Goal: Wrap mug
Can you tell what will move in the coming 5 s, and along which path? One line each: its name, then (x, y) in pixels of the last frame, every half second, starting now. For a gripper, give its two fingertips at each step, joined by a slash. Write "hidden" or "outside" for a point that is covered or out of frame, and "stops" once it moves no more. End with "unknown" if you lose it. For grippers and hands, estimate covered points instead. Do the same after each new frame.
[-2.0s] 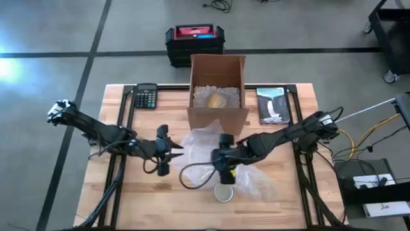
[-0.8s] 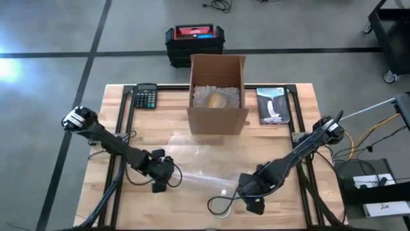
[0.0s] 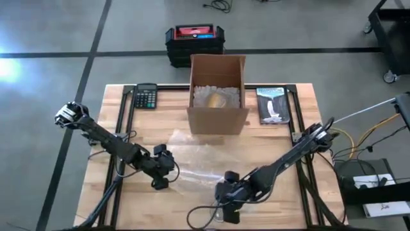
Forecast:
clear bubble wrap sheet: (213, 169) (213, 169) (213, 169) (212, 168) (212, 168) (212, 166) (212, 165) (212, 165) (209, 170) (206, 175) (206, 175)
silver-rimmed mug: (222, 209) (221, 209) (221, 210) (221, 209) (220, 208) (219, 205) (221, 201) (220, 189) (211, 173) (206, 172) (205, 171)
left gripper: (172, 167)/(172, 166) (174, 169)/(174, 167) (174, 169)/(174, 167) (174, 170)/(174, 168) (174, 170)/(174, 168) (174, 170)/(174, 168) (174, 170)/(174, 168) (173, 170)/(173, 168) (168, 173)/(167, 169) (164, 181)/(164, 174) (170, 185)/(171, 179)
right gripper: (218, 203)/(219, 194) (215, 203)/(218, 201) (215, 204)/(218, 202) (216, 205)/(218, 201) (216, 205)/(217, 199) (217, 207)/(220, 201) (219, 208)/(223, 204) (217, 197)/(219, 194) (208, 182)/(210, 179) (201, 180)/(203, 176) (210, 187)/(212, 181)

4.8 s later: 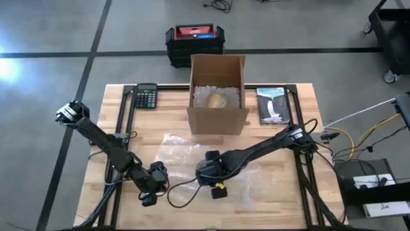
clear bubble wrap sheet: (206, 175) (206, 175) (206, 173) (202, 169) (195, 168) (189, 166) (188, 166) (186, 165) (184, 165) stops
left gripper: (167, 185)/(168, 177) (176, 185)/(176, 182) (179, 178)/(179, 176) (180, 176)/(180, 173) (190, 174)/(190, 171) (200, 171)/(200, 168) (203, 172)/(203, 169) stops
right gripper: (200, 178)/(202, 175) (225, 200)/(226, 191) (247, 196)/(250, 187) (238, 182)/(240, 179) (220, 177)/(221, 175) (202, 173)/(202, 170) (202, 173)/(202, 170) (204, 173)/(204, 169) (209, 164)/(211, 155) (199, 176)/(199, 169) (200, 174)/(200, 168)

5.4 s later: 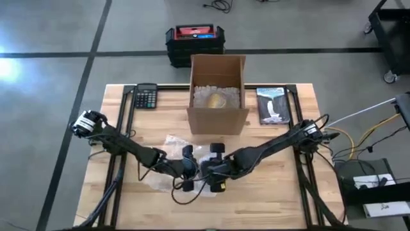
left gripper: (205, 172)/(205, 169) (205, 169)/(205, 167) (205, 169)/(205, 167) (203, 170)/(203, 167) (205, 174)/(205, 171) (206, 176)/(206, 173) (206, 175)/(206, 172) (206, 175)/(206, 172) (205, 174)/(205, 172) (193, 169)/(192, 165) (168, 158)/(166, 153)
right gripper: (201, 172)/(201, 167) (211, 176)/(211, 167) (199, 175)/(199, 171) (201, 175)/(201, 172) (201, 171)/(201, 167) (200, 170)/(200, 166) (202, 170)/(202, 167) (207, 168)/(207, 164) (202, 171)/(202, 168) (204, 170)/(204, 167) (219, 167)/(220, 164)

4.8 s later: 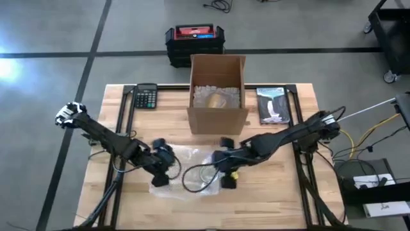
clear bubble wrap sheet: (184, 171) (184, 171) (190, 173) (196, 174) (200, 175) (201, 175) (198, 176) (195, 179) (201, 178) (204, 177) (204, 175)
left gripper: (175, 161)/(173, 157) (158, 153)/(154, 149) (175, 158)/(173, 155) (191, 164)/(191, 162) (206, 170)/(206, 168) (215, 174)/(215, 171) (204, 171)/(204, 167) (176, 162)/(174, 157) (188, 185)/(188, 183) (208, 175)/(208, 172) (213, 175)/(213, 172)
right gripper: (213, 166)/(213, 162) (229, 169)/(231, 166) (224, 172)/(225, 168) (219, 174)/(219, 171) (215, 174)/(216, 171) (211, 173)/(212, 170) (205, 173)/(206, 170) (205, 173)/(206, 170) (205, 173)/(206, 170) (205, 174)/(205, 171) (207, 176)/(207, 172)

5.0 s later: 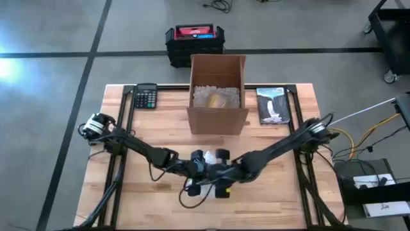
left gripper: (213, 175)/(213, 172) (196, 183)/(197, 179) (193, 185)/(193, 180) (202, 180)/(203, 175) (203, 178)/(203, 174) (205, 177)/(205, 173) (207, 175)/(207, 172) (204, 175)/(204, 172) (192, 180)/(192, 177) (190, 182)/(190, 180) (196, 179)/(196, 176)
right gripper: (207, 176)/(207, 172) (204, 175)/(204, 172) (202, 175)/(202, 172) (202, 175)/(202, 172) (202, 175)/(202, 172) (202, 175)/(202, 172) (205, 175)/(205, 171) (199, 175)/(199, 171) (199, 173)/(199, 170) stops

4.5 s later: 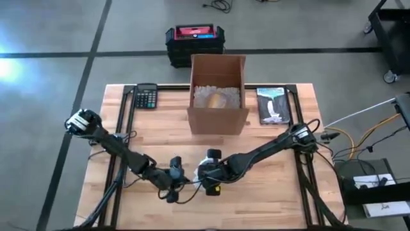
left gripper: (190, 182)/(190, 180) (196, 179)/(196, 176) (201, 176)/(201, 173) (204, 174)/(204, 171) (204, 174)/(204, 171) (200, 173)/(200, 171) (192, 173)/(192, 171) (188, 175)/(188, 172) (187, 176)/(187, 174) stops

